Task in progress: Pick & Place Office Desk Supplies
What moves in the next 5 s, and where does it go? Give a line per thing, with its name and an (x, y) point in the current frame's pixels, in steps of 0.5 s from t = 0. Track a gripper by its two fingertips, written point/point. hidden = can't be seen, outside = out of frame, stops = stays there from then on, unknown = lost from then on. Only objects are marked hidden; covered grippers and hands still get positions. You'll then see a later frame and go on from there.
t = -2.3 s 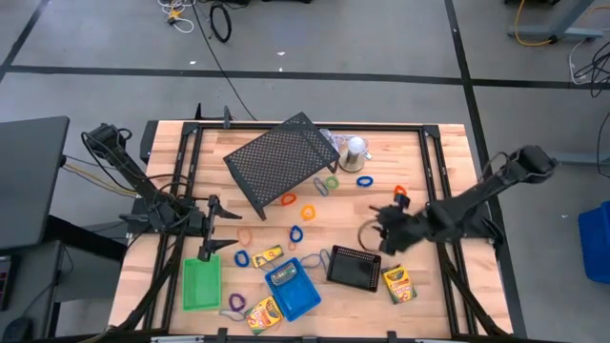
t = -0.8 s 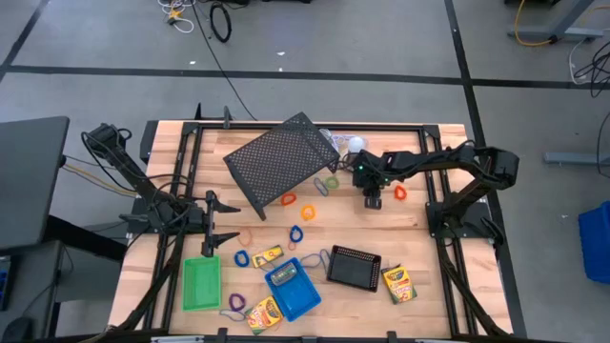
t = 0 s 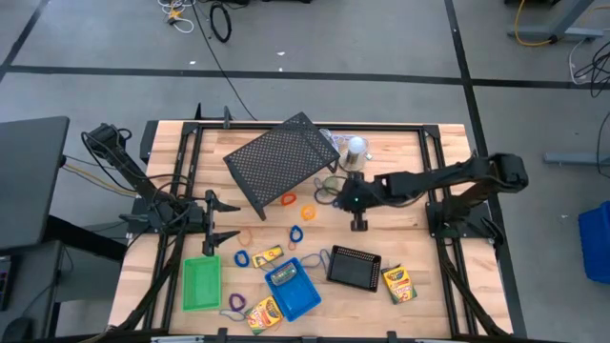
blue hair tie: hidden (309, 229) (308, 233) (306, 237) (305, 241) (303, 242) (295, 247) (269, 253) (235, 256) (212, 271) (211, 274)
robot's left gripper: (241, 209)/(241, 232) (249, 210)/(248, 233) (283, 213)/(279, 236) (300, 222)/(292, 244) (313, 229)/(304, 251) (309, 241)/(309, 243) (302, 250)/(302, 252) (272, 250)/(272, 252) (236, 253)/(236, 255) (213, 272)/(213, 273) (211, 269)/(211, 276)
robot's right gripper: (341, 206)/(341, 206) (313, 232)/(313, 232) (312, 242)/(312, 242) (312, 244)/(312, 244) (311, 242)/(311, 242) (310, 241)/(310, 241) (311, 241)/(308, 232) (318, 245)/(312, 231) (325, 233)/(321, 221) (329, 234)/(326, 222) (340, 226)/(339, 214)

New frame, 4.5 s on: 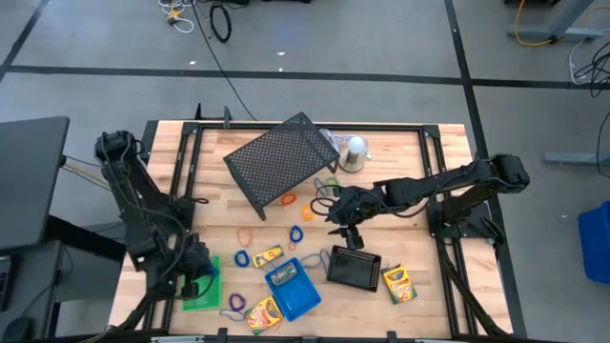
red-orange hair tie: hidden hidden hidden (400, 192) (400, 192) (400, 192) (400, 192) hidden hidden (350, 207) (324, 227)
robot's left gripper: (213, 272)/(213, 273) (211, 269)/(211, 276) (234, 250)/(235, 272) (274, 247)/(271, 273) (304, 235)/(295, 260) (307, 230)/(294, 252) stops
robot's right gripper: (329, 234)/(326, 222) (340, 226)/(339, 214) (347, 217)/(347, 204) (366, 201)/(369, 186) (383, 199)/(388, 187) (392, 199)/(400, 188) (392, 199)/(401, 190) (393, 205)/(399, 198) (387, 202)/(387, 202) (349, 211)/(349, 211) (326, 237)/(326, 237)

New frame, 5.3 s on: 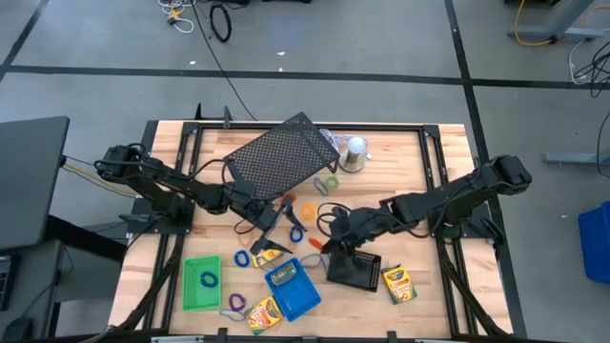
red-orange hair tie: (316, 244) (311, 244) (310, 244) (309, 245) (299, 239) (272, 243) (236, 258) (210, 270) hidden (210, 287) (211, 287)
robot's left gripper: (307, 231)/(294, 253) (316, 236)/(303, 258) (320, 242)/(310, 258) (316, 248)/(316, 250) (307, 243)/(306, 244) (278, 242)/(278, 244) (240, 261)/(239, 262) (208, 273)/(208, 274) (209, 273)/(209, 280) (223, 263)/(223, 280) (256, 253)/(256, 274)
robot's right gripper: (321, 252)/(321, 251) (316, 253)/(316, 253) (315, 252)/(315, 252) (315, 254)/(315, 252) (318, 259)/(313, 240) (329, 248)/(327, 231) (333, 252)/(330, 236) (332, 252)/(329, 236) (330, 245)/(328, 229) (330, 241)/(329, 226) (325, 229)/(324, 215)

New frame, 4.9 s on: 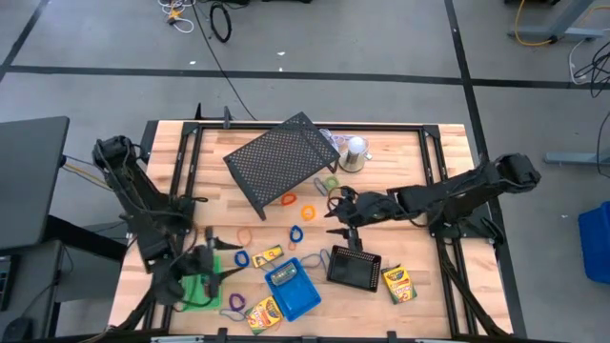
yellow hair tie: (308, 212) (308, 212) hidden hidden hidden hidden hidden (286, 236) (283, 234) (281, 235) (274, 237)
robot's left gripper: (245, 249)/(247, 268) (293, 247)/(287, 267) (290, 210)/(286, 228) (271, 205)/(267, 223) (262, 203)/(260, 221) (262, 202)/(260, 220) (262, 205)/(259, 223) (263, 210)/(258, 228) (283, 224)/(277, 242) (290, 229)/(287, 241) (285, 237)/(284, 239)
robot's right gripper: (326, 231)/(325, 216) (322, 224)/(320, 210) (320, 222)/(317, 209) (313, 226)/(308, 214) (313, 225)/(308, 213) (310, 222)/(310, 221) (304, 234)/(304, 234) (291, 240)/(291, 240) (288, 235)/(288, 235) (288, 235)/(288, 235) (289, 237)/(286, 230)

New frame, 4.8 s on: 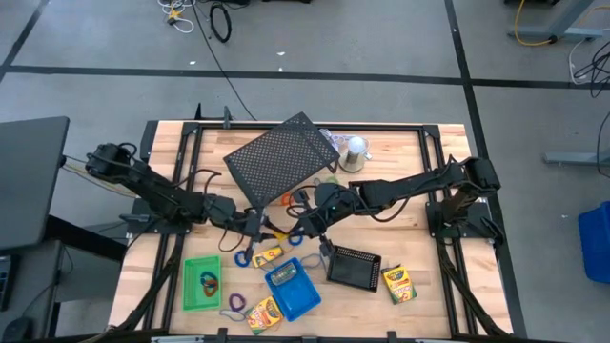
yellow hair tie: (280, 236) (266, 238) (230, 258) (208, 278) stops
robot's left gripper: (288, 236)/(287, 238) (271, 238)/(271, 239) (234, 262)/(233, 263) (207, 279)/(207, 281) (209, 277)/(208, 285) (217, 266)/(215, 279) (236, 253)/(234, 268) (244, 259)/(241, 274) (244, 257)/(242, 271) (245, 261)/(245, 263) (245, 264)/(245, 266)
robot's right gripper: (288, 236)/(287, 235) (293, 245)/(285, 229) (300, 256)/(292, 243) (305, 257)/(297, 243) (304, 256)/(296, 242) (303, 255)/(296, 241) (307, 251)/(300, 237) stops

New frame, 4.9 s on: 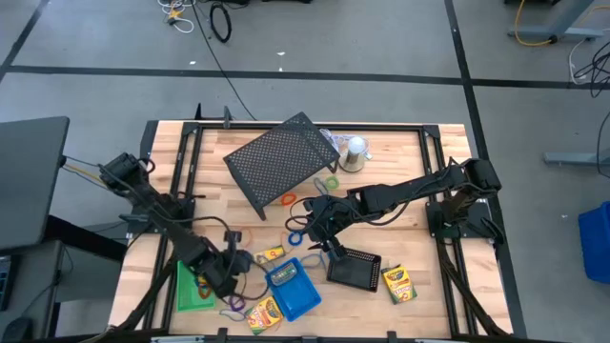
robot's left gripper: (247, 262)/(247, 263) (214, 282)/(214, 283) (198, 294)/(198, 296) (202, 280)/(203, 296) (236, 279)/(233, 298) (241, 283)/(238, 301) (241, 286)/(239, 299) (240, 293)/(239, 294) (236, 282)/(236, 283) (210, 278)/(210, 279) (197, 280)/(197, 281)

